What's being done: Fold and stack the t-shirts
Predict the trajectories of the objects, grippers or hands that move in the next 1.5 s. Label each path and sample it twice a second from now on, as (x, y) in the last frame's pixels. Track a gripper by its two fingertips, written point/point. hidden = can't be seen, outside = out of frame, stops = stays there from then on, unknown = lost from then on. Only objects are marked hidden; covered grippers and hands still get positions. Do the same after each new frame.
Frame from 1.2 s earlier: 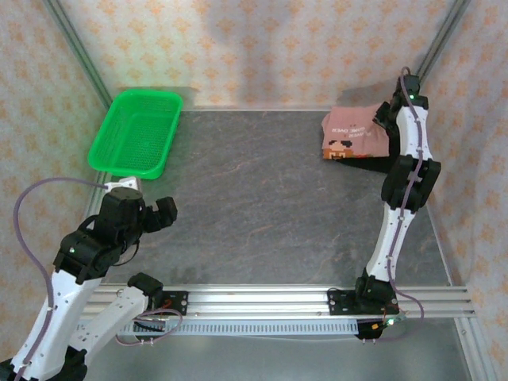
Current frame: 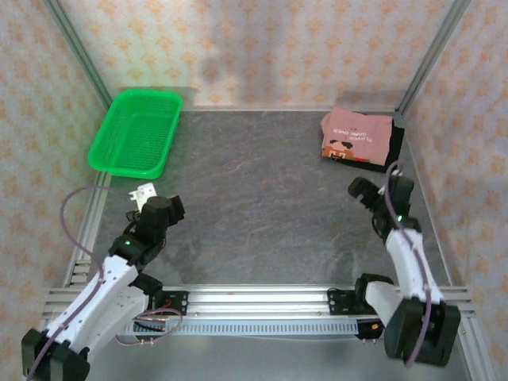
robot's left gripper: (142, 208)/(172, 199) (138, 190)/(167, 181) (152, 184)/(180, 181) (153, 179)/(180, 176)
robot's right gripper: (358, 184)/(380, 200) (348, 181)/(373, 190) (348, 181)/(373, 190) (348, 173)/(373, 181)

